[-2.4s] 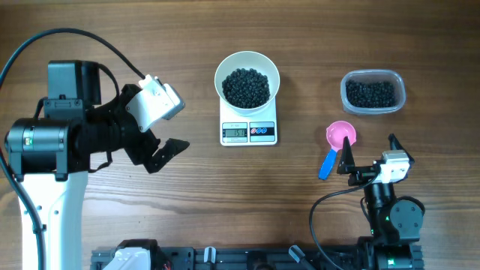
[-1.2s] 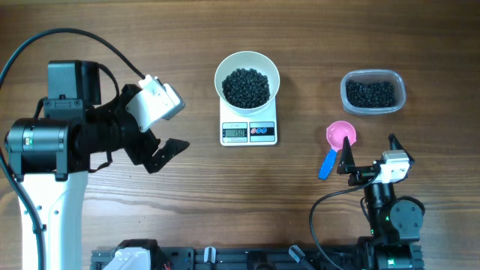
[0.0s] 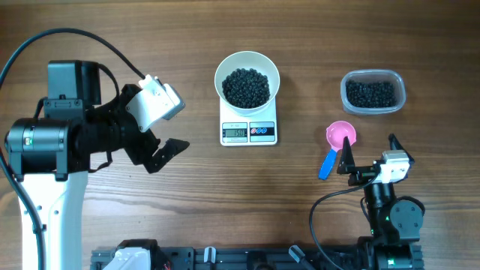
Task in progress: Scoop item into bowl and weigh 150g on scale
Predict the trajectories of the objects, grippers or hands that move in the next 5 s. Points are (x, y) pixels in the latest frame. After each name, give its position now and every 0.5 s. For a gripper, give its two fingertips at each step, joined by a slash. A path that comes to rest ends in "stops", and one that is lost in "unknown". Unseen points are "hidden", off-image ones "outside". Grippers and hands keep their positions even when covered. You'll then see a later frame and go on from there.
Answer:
robot's left gripper: (162, 106)/(187, 144) (162, 106)/(187, 144) (162, 105)/(187, 143) (148, 86)/(188, 113) (134, 111)/(178, 123) (130, 133)/(170, 136) (131, 141)/(170, 143) (134, 143)/(172, 144) stops

